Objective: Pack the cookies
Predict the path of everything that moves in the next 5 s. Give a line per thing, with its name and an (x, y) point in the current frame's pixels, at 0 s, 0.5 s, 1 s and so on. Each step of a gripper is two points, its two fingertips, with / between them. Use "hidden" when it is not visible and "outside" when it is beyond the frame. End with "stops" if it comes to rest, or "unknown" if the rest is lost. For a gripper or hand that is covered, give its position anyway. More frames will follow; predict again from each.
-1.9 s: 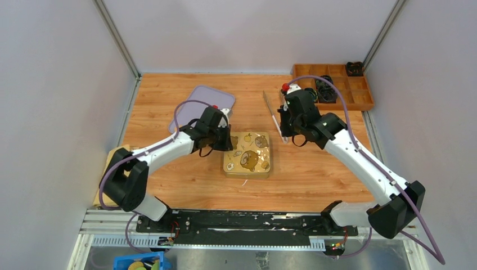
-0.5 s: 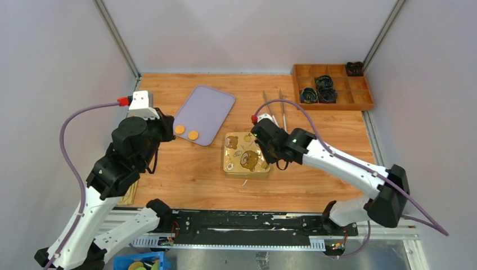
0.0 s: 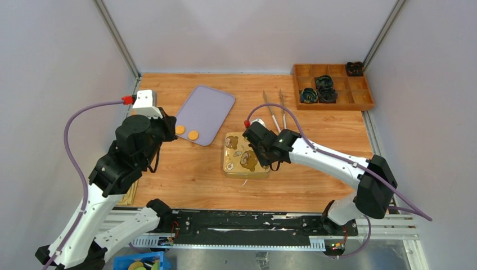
robot's right gripper: (264, 160)/(264, 160) (267, 170)/(267, 170) (266, 167)/(266, 167) (267, 135)/(267, 135) (266, 135)/(266, 135) (264, 137)/(264, 137) (263, 134)/(263, 134) (254, 115)/(254, 115) (238, 134)/(238, 134) (231, 139)/(231, 139) (233, 146)/(233, 146)

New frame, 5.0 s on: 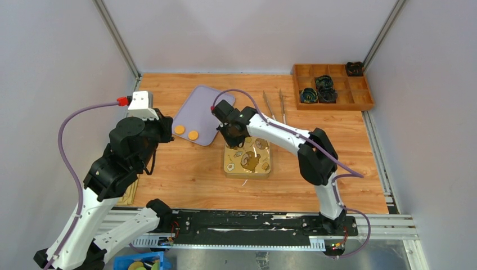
lavender tray: (203, 115) (203, 115) (203, 115) (203, 115) (203, 115) (205, 115) (216, 116) (224, 114) (229, 113) stops
round orange cookie: (180, 129) (180, 129) hidden (180, 129) hidden hidden hidden hidden (201, 106) hidden hidden
round orange cookie: (193, 135) (193, 135) (193, 135) (193, 135) (193, 135) (194, 135) hidden hidden hidden hidden (202, 119)
robot's left gripper: (172, 117)/(172, 117) (175, 117)/(176, 117) (195, 108)/(195, 108) (224, 93)/(224, 93) (229, 105)/(229, 105) (227, 104)/(227, 104) (248, 111)/(248, 111) (252, 128)/(252, 128) (243, 118)/(243, 118) (235, 113)/(235, 113) (213, 97)/(213, 97)
robot's right gripper: (233, 146)/(233, 146) (241, 170)/(241, 170) (246, 145)/(246, 145) (280, 108)/(280, 108) (288, 109)/(288, 109) (283, 112)/(283, 112) (282, 114)/(282, 114) (281, 119)/(281, 119) (281, 119)/(281, 119) (283, 127)/(283, 127) (266, 119)/(266, 119)

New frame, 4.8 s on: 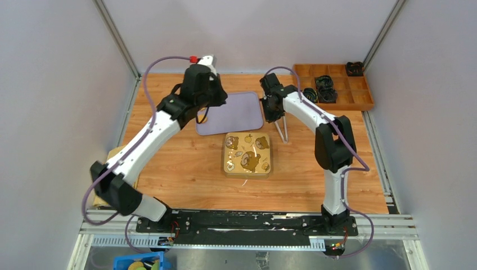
yellow bear-print cookie tin: (247, 154) (247, 154) (247, 154) (247, 154) (247, 154) (247, 154) (247, 155) (247, 155) (247, 159) (245, 162) (244, 164)
robot's left gripper: (226, 95)/(226, 95) (195, 103)/(195, 103) (189, 106)/(190, 106) (196, 108)/(196, 108) (198, 112)/(200, 112) (200, 141)/(201, 141) (212, 148)/(213, 148) (220, 146)/(221, 146) (222, 154)/(223, 154) (220, 159)/(220, 159) (209, 136)/(209, 136)
robot's right gripper: (270, 122)/(270, 122) (269, 121)/(269, 121) (275, 116)/(275, 116) (275, 116)/(275, 116) (291, 134)/(291, 134) (268, 161)/(268, 161) (278, 150)/(278, 150) (273, 153)/(273, 153) (271, 158)/(271, 158) (271, 166)/(271, 166) (278, 139)/(278, 139)

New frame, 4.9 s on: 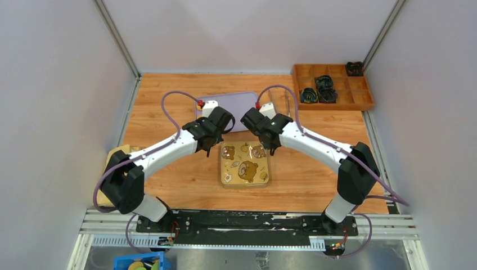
robot's left gripper: (212, 136)/(213, 136) (207, 145)/(208, 145) (211, 134)/(211, 134) (214, 128)/(214, 128) (218, 128)/(218, 128) (209, 112)/(209, 112) (190, 102)/(192, 102) (188, 108)/(189, 108) (188, 109)/(189, 109) stops
robot's right gripper: (276, 143)/(276, 143) (289, 117)/(289, 117) (290, 119)/(290, 119) (291, 119)/(291, 119) (296, 118)/(296, 118) (289, 128)/(289, 128) (264, 133)/(264, 133) (253, 130)/(253, 130) (251, 133)/(251, 133) (254, 126)/(254, 126) (257, 123)/(257, 123)

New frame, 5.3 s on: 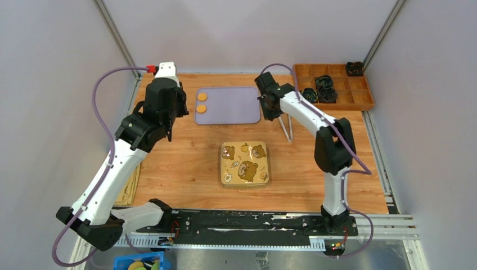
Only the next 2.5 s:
robot's left gripper: (178, 100)/(184, 100) (157, 85)/(179, 83) (181, 106)/(201, 106) (162, 119)/(184, 118) (143, 101)/(169, 97) (138, 99)/(166, 95)
robot's right gripper: (271, 118)/(271, 118) (305, 94)/(312, 93) (327, 117)/(351, 118) (311, 133)/(337, 132) (317, 116)/(346, 115) (320, 108)/(350, 107)

